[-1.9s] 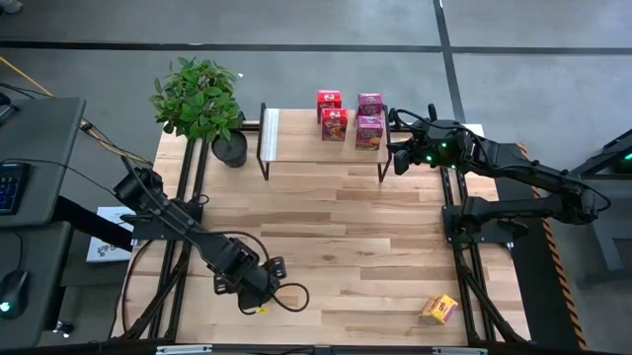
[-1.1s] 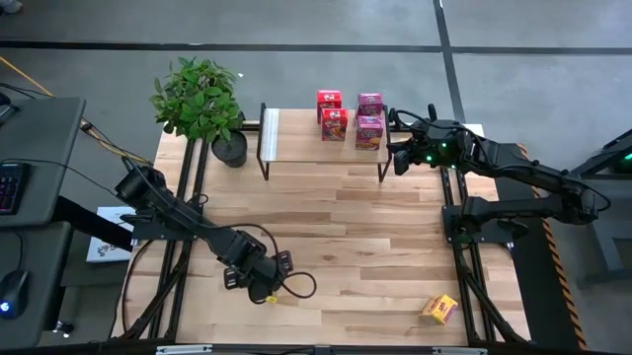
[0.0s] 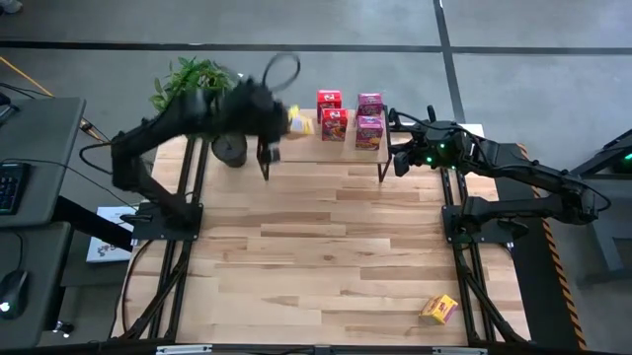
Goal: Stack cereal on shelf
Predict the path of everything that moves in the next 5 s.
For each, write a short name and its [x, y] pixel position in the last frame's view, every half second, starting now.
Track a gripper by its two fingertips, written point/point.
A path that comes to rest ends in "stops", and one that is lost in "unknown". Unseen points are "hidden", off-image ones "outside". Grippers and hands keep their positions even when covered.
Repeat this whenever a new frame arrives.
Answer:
yellow cereal box: [299, 123] [286, 117] [289, 112] stops
robot's left gripper: [286, 123]/[288, 132] [282, 113]/[283, 121] [285, 109]/[286, 117] [289, 103]/[290, 117] [292, 86]/[294, 102] [314, 82]/[319, 93] [346, 126]/[352, 139] [331, 176]/[334, 182] [286, 175]/[286, 179] [279, 175]/[279, 180] [281, 176]/[281, 181]
robot's right gripper: [387, 148]/[387, 148] [389, 146]/[389, 146] [389, 145]/[389, 145] [389, 145]/[389, 145] [389, 145]/[389, 145] [388, 146]/[388, 146] [387, 163]/[389, 160] [395, 204]/[396, 198] [418, 246]/[431, 243] [441, 286]/[441, 269] [467, 300]/[449, 285]

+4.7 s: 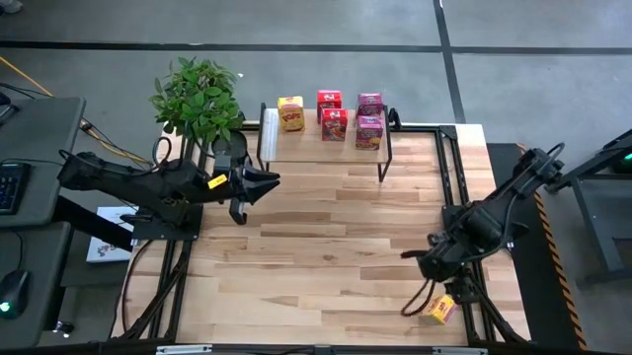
yellow cereal box: [438, 310] hidden hidden hidden hidden hidden [341, 228] [318, 178] [300, 139] stops
robot's left gripper: [280, 176]/[280, 181] [281, 174]/[281, 179] [280, 169]/[280, 174] [280, 169]/[280, 174] [280, 170]/[281, 175] [280, 170]/[280, 174] [270, 160]/[270, 165] [274, 157]/[275, 161] stops
robot's right gripper: [449, 295]/[441, 276] [466, 310]/[447, 297] [458, 315]/[439, 302] [452, 316]/[435, 303] [447, 319]/[431, 308] [441, 321]/[433, 313] [350, 233]/[350, 223] [310, 153]/[312, 144] [302, 144]/[304, 135] [303, 141]/[306, 133] [299, 141]/[304, 129]

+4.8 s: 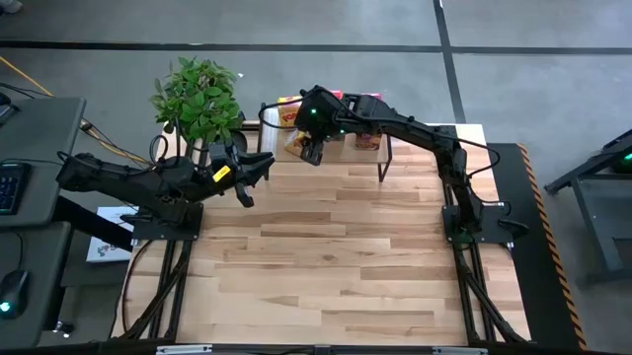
robot's right gripper: [300, 141]/[304, 129] [290, 132]/[295, 120] [304, 125]/[307, 114] [318, 156]/[318, 156] [312, 148]/[312, 148] [310, 138]/[310, 138] [300, 158]/[300, 158] [303, 146]/[303, 146] [299, 157]/[299, 157] [289, 147]/[289, 147] [290, 141]/[290, 141]

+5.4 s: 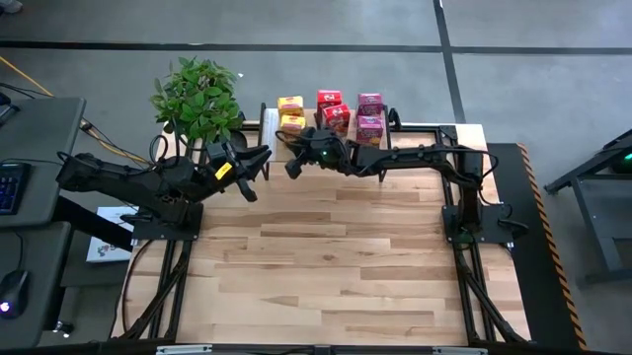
robot's right gripper: [286, 143]/[286, 143] [297, 147]/[297, 147] [298, 146]/[298, 146] [299, 145]/[299, 145] [300, 141]/[300, 141] [320, 136]/[320, 136] [351, 89]/[351, 89] [344, 100]/[344, 100] [345, 105]/[345, 105] [345, 108]/[345, 108] [343, 113]/[343, 113]

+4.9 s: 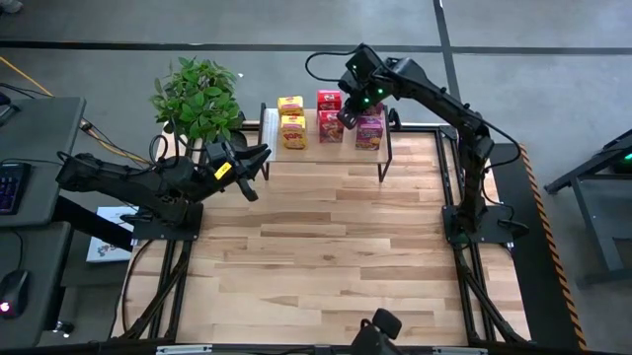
robot's left gripper: [268, 145]/[271, 150] [268, 145]/[271, 150] [274, 156]/[275, 161] [277, 161]/[277, 165] [272, 156]/[272, 156] [266, 153]/[266, 153] [255, 166]/[255, 166] [249, 167]/[249, 167] [251, 172]/[251, 172] [252, 175]/[252, 175] [256, 179]/[256, 179]
robot's right gripper: [344, 112]/[344, 112] [347, 104]/[347, 104] [354, 116]/[354, 116] [371, 156]/[371, 156] [386, 153]/[386, 153] [386, 154]/[386, 154] [386, 156]/[386, 156] stops

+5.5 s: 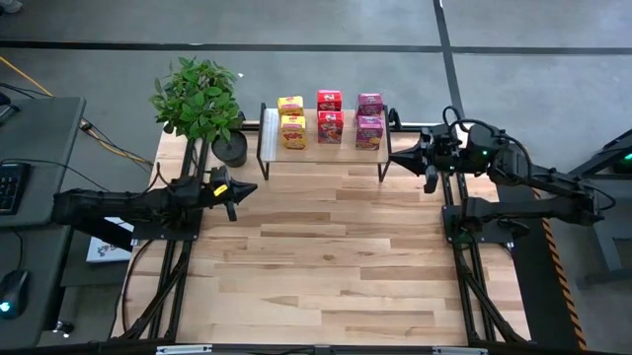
robot's left gripper: [258, 187]/[258, 187] [248, 183]/[248, 183] [251, 186]/[251, 187] [250, 186]/[250, 186] [249, 187]/[249, 187] [249, 187]/[249, 187] [249, 187]/[249, 187] [250, 196]/[250, 197] stops
robot's right gripper: [388, 156]/[388, 156] [418, 162]/[418, 162] [412, 172]/[412, 172] [416, 180]/[416, 180] [401, 189]/[401, 189] [394, 199]/[394, 199] stops

